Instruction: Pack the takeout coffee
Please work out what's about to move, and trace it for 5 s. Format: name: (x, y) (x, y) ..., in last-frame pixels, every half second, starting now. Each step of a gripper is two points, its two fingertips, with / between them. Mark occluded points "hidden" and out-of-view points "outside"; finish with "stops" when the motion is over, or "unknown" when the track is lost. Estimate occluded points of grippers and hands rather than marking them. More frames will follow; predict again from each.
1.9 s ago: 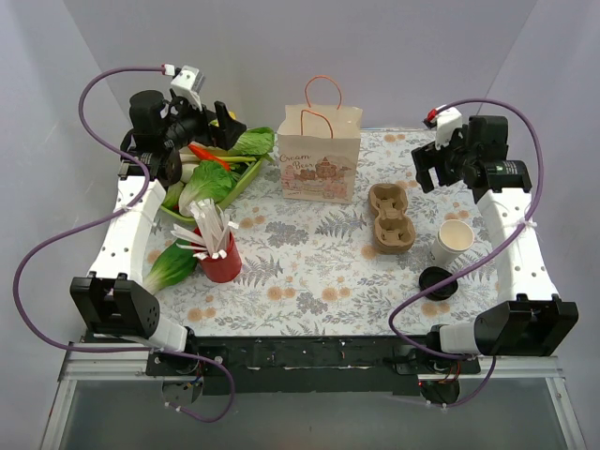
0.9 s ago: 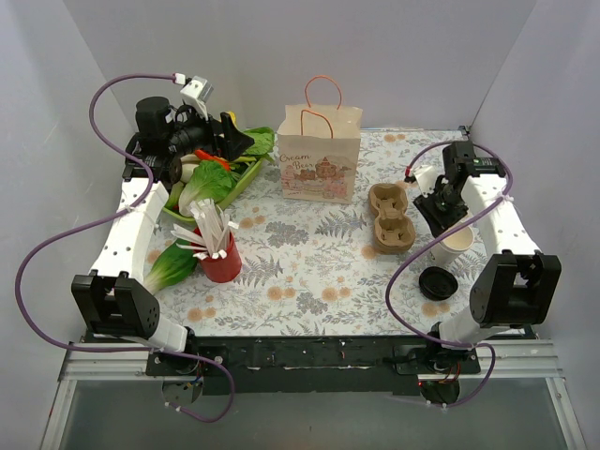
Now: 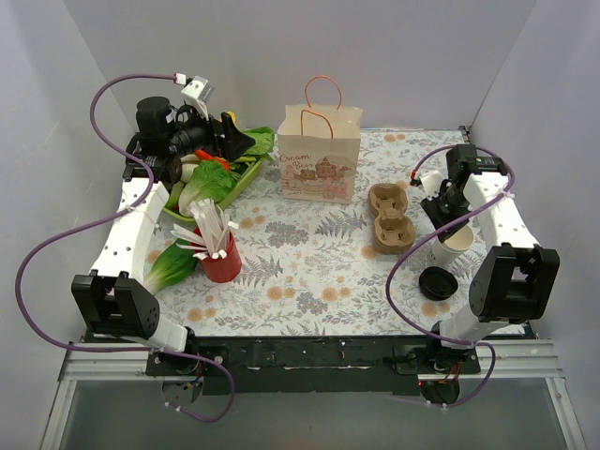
white paper cup: (452, 245) (452, 245) (453, 245) (460, 238) (467, 230) (471, 226) (469, 228) (466, 233) (461, 237) (455, 242) (452, 247)
dark paper cup with white inside: (453, 243) (454, 243) (455, 243) (462, 236) (469, 228) (473, 224) (471, 226) (467, 231) (463, 235) (457, 240) (453, 246)
robot's left gripper: (231, 128)/(255, 140) (231, 128)/(255, 140) (231, 127)/(255, 139) (232, 130)/(256, 142) (234, 131)/(258, 142) (237, 131)/(260, 143) (290, 119)/(309, 132) (373, 182)/(393, 191) (410, 218)/(426, 225) (422, 244)/(437, 249) (431, 237)/(445, 241)
robot's right gripper: (441, 240)/(446, 237) (443, 241)/(447, 239) (447, 243)/(447, 243) (459, 231)/(459, 231) (465, 227)/(465, 227) (468, 223)/(468, 223) (465, 229)/(465, 229) (471, 228)/(471, 228) (460, 237)/(460, 237) (456, 241)/(456, 241) (457, 247)/(457, 247)

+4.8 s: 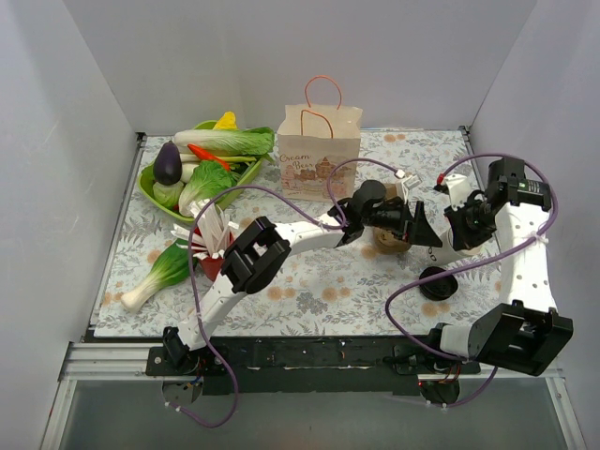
white paper cup: (452, 247) (451, 247) (456, 248) (457, 248) (454, 250) (454, 246) (447, 234) (389, 210) (347, 237) (351, 248) (350, 248)
dark paper cup with white inside: (454, 246) (453, 247) (458, 247) (459, 247) (455, 247) (455, 243) (448, 231) (390, 207) (348, 235) (351, 246) (350, 246)
robot's left gripper: (429, 240)/(442, 245) (432, 237)/(447, 239) (434, 236)/(451, 238) (433, 234)/(452, 235) (426, 226)/(446, 230) (420, 220)/(440, 222) (418, 221)/(435, 223) (353, 189)/(373, 199) (301, 236)/(326, 243) (318, 237)/(338, 244) (314, 242)/(334, 249)
robot's right gripper: (456, 247)/(456, 247) (456, 248)/(456, 248) (455, 249)/(455, 249) (457, 245)/(457, 245) (453, 234)/(453, 234) (453, 228)/(453, 228) (457, 218)/(457, 218) (393, 200)/(393, 200) (350, 230)/(350, 230) (352, 243)/(352, 243) (349, 255)/(353, 245)

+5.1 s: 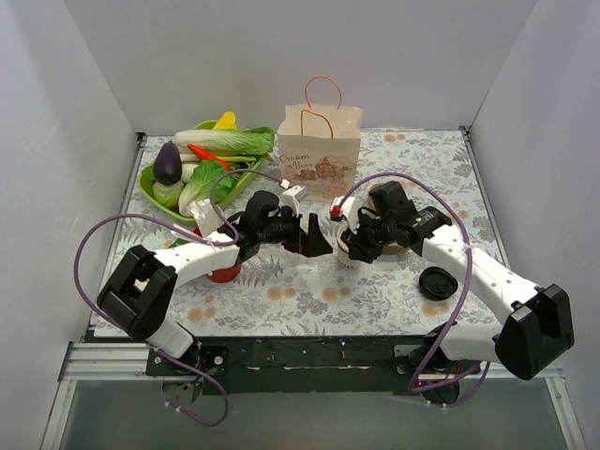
white paper cup: (350, 248) (350, 248) (351, 248) (356, 247) (359, 245) (350, 240) (350, 237) (351, 235) (348, 234) (344, 232) (317, 212)
dark paper cup with white inside: (350, 247) (350, 246) (351, 245) (356, 243) (359, 238) (351, 227) (360, 238) (365, 268) (367, 270) stops
robot's left gripper: (313, 242)/(332, 249) (313, 240)/(333, 247) (321, 243)/(340, 245) (326, 243)/(345, 244) (326, 241)/(345, 241) (322, 243)/(342, 245) (309, 218)/(331, 226) (303, 214)/(326, 221) (331, 214)/(351, 220) (335, 224)/(339, 225) (307, 191)/(309, 192)
robot's right gripper: (349, 256)/(353, 246) (349, 248)/(349, 248) (349, 247)/(349, 247) (350, 246)/(350, 246) (346, 235)/(346, 235) (344, 218)/(344, 218) (360, 244)/(360, 244) (365, 287)/(365, 287) (366, 281)/(366, 281) (367, 279)/(367, 279) (368, 275)/(368, 275)

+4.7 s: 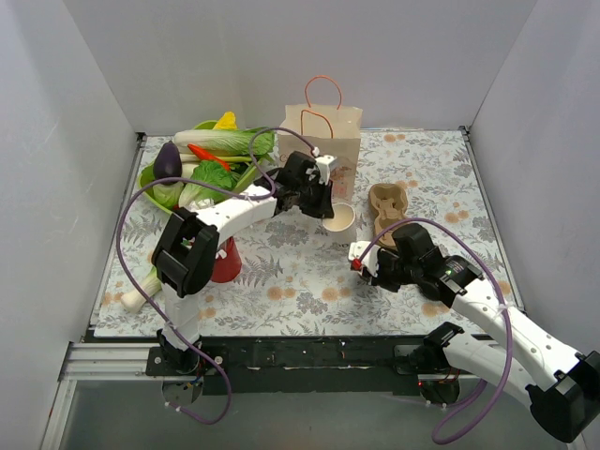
white paper cup: (339, 224) (298, 203) (267, 189) (269, 194) (265, 195) stops
dark paper cup with white inside: (370, 267) (370, 265) (371, 261) (370, 258) (367, 257) (364, 255) (346, 261) (336, 260) stops
paper bag with orange handles: (320, 154) (322, 154) (301, 149) (313, 160) stops
robot's left gripper: (331, 215)/(332, 215) (288, 193)/(289, 193) (258, 182)/(259, 182) (265, 189)/(267, 190) (253, 185)/(255, 186) (248, 182)/(263, 185) (233, 162)/(261, 166) (226, 158)/(256, 161) (232, 151)/(263, 156) (239, 147)/(269, 152) (240, 147)/(270, 153)
robot's right gripper: (367, 276)/(367, 276) (368, 273)/(368, 273) (368, 271)/(368, 271) (367, 269)/(367, 269) (365, 266)/(365, 266) (362, 262)/(362, 262) (347, 270)/(347, 270) (336, 270)/(337, 259) (399, 267)/(407, 251) (431, 296)/(440, 283) (432, 295)/(437, 287)

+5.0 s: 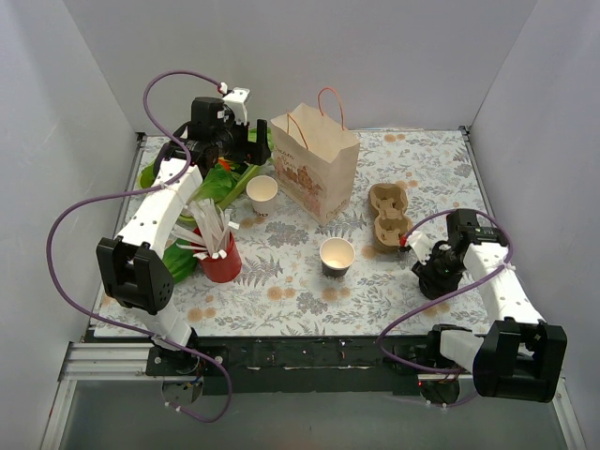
black cup lid: (438, 282) (438, 281) (436, 267) (409, 217) (361, 220) (344, 240) (342, 244) stops
robot's left gripper: (240, 147)/(270, 153) (242, 147)/(271, 153) (243, 148)/(272, 154) (265, 165)/(287, 177) (304, 197)/(318, 222) (310, 201)/(323, 225) (315, 209)/(327, 232) (314, 226)/(326, 246) (320, 230)/(333, 250) stops
robot's right gripper: (432, 295)/(437, 287) (432, 294)/(434, 291) (440, 282)/(440, 282) (419, 214)/(419, 214) (364, 214)/(364, 214) (347, 232)/(347, 232) (346, 232)/(346, 232) (346, 233)/(346, 233) (347, 234)/(347, 234) (349, 233)/(349, 233) (353, 232)/(353, 233)

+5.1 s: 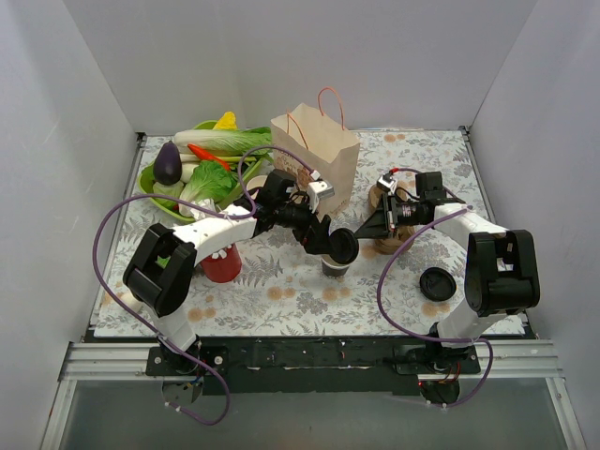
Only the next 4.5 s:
robot's right gripper: (354, 233)/(354, 234) (355, 235)/(356, 236) (356, 237)/(358, 238) (358, 240)/(360, 242) (357, 243)/(360, 244) (355, 243)/(358, 244) (356, 244)/(359, 245) (354, 239)/(358, 239) (351, 230)/(355, 229) (344, 235)/(348, 234)

